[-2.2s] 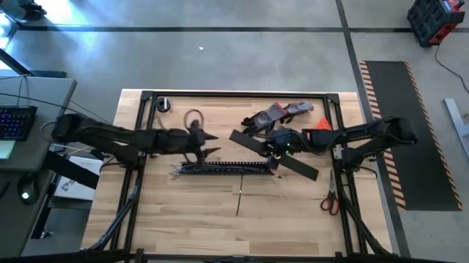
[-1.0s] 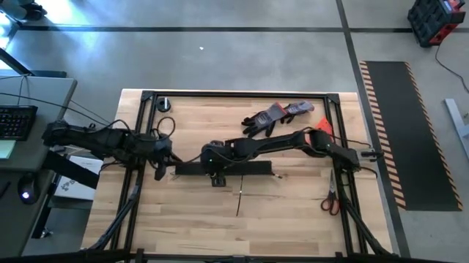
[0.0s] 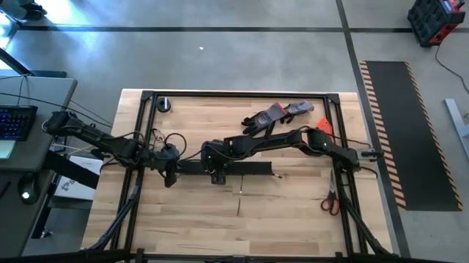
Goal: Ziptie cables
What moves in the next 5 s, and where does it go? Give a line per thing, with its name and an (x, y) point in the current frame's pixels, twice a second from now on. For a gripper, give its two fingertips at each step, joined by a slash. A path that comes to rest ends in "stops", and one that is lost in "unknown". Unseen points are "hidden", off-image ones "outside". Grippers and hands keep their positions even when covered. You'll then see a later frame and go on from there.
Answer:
robot's left gripper: (186, 169)/(186, 169) (187, 169)/(187, 169) (188, 172)/(188, 172) (190, 173)/(190, 173) (196, 167)/(196, 167) (200, 169)/(200, 169) (205, 172)/(205, 172) stops
robot's right gripper: (210, 173)/(210, 163) (211, 174)/(211, 164) (211, 174)/(211, 165) (212, 174)/(212, 165) (211, 174)/(211, 165) (212, 174)/(212, 165) (210, 174)/(210, 164) (212, 172)/(211, 163) (226, 164)/(224, 154) (238, 168)/(238, 165) (244, 164)/(244, 164)

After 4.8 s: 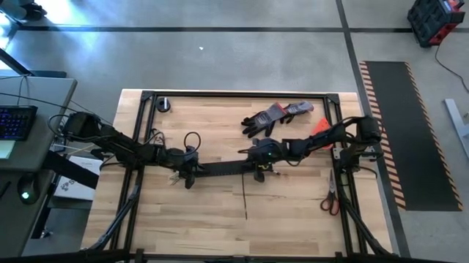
robot's left gripper: (207, 174)/(207, 174) (207, 174)/(207, 174) (209, 173)/(209, 173) (196, 176)/(196, 176) (169, 174)/(169, 174) (174, 173)/(174, 173) (180, 165)/(180, 165) (176, 160)/(176, 160) (167, 177)/(167, 177) (185, 174)/(185, 174) (188, 171)/(188, 171)
robot's right gripper: (243, 165)/(243, 165) (250, 160)/(250, 159) (256, 162)/(256, 161) (256, 158)/(256, 158) (276, 148)/(276, 147) (271, 155)/(271, 155) (263, 156)/(264, 156) (272, 157)/(272, 157) (271, 156)/(271, 156) (272, 157)/(272, 157) (278, 158)/(278, 158)

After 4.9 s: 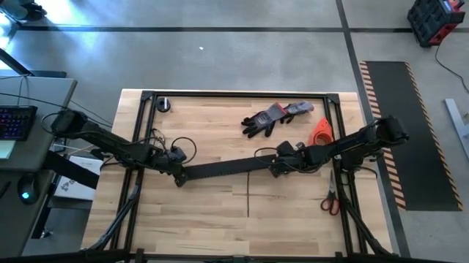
black cable duct cover: (231, 166) (235, 162) (237, 160) (237, 160) (237, 159) (238, 157) stops
black slotted cable duct: (231, 168) (235, 164) (237, 162) (237, 162) (237, 161) (238, 159) stops
bundle of colored cables: (230, 169) (235, 165) (237, 163) (236, 163) (236, 162) (237, 160) stops
black zip tie: (248, 191) (251, 187) (251, 186) (250, 186) (250, 185) stops
robot's left gripper: (187, 171)/(187, 171) (193, 165)/(193, 165) (189, 148)/(189, 148) (205, 161)/(205, 161) (201, 164)/(201, 164) (201, 164)/(201, 164) (205, 156)/(205, 156) (210, 144)/(210, 144) (194, 137)/(194, 137) (188, 138)/(188, 138) (187, 135)/(187, 135)
robot's right gripper: (278, 157)/(278, 157) (286, 157)/(286, 157) (294, 148)/(295, 148) (267, 155)/(267, 155) (267, 160)/(267, 160) (269, 160)/(269, 160) (270, 156)/(270, 156) (279, 156)/(279, 156) (292, 152)/(292, 152) stops

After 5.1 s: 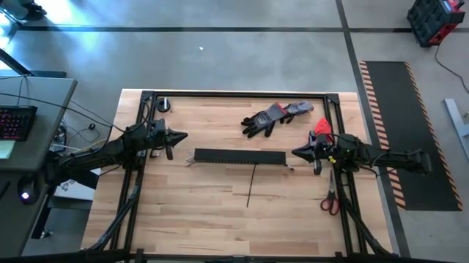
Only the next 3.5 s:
robot's left gripper: (187, 135)/(187, 135) (184, 133)/(184, 133) (182, 131)/(182, 131) (184, 137)/(184, 137) (184, 152)/(184, 152) stops

